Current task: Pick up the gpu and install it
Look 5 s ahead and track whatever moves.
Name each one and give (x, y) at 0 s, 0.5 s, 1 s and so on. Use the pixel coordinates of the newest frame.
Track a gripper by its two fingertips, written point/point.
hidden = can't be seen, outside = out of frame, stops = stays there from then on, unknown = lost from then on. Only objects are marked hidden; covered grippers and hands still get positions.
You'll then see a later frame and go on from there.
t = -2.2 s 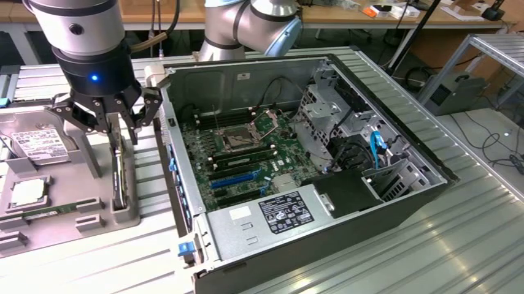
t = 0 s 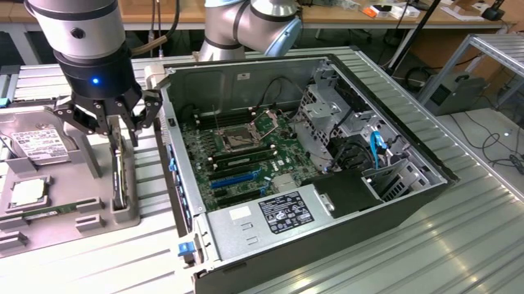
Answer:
gripper: (134, 142)/(116, 145) (134, 143)/(116, 145) (134, 144)/(117, 146) (135, 145)/(117, 147) (135, 146)/(117, 148) (133, 148)/(115, 151) (129, 150)/(111, 152) (127, 154)/(110, 156) (124, 158)/(107, 160) (125, 161)/(108, 163) (127, 166)/(110, 168)

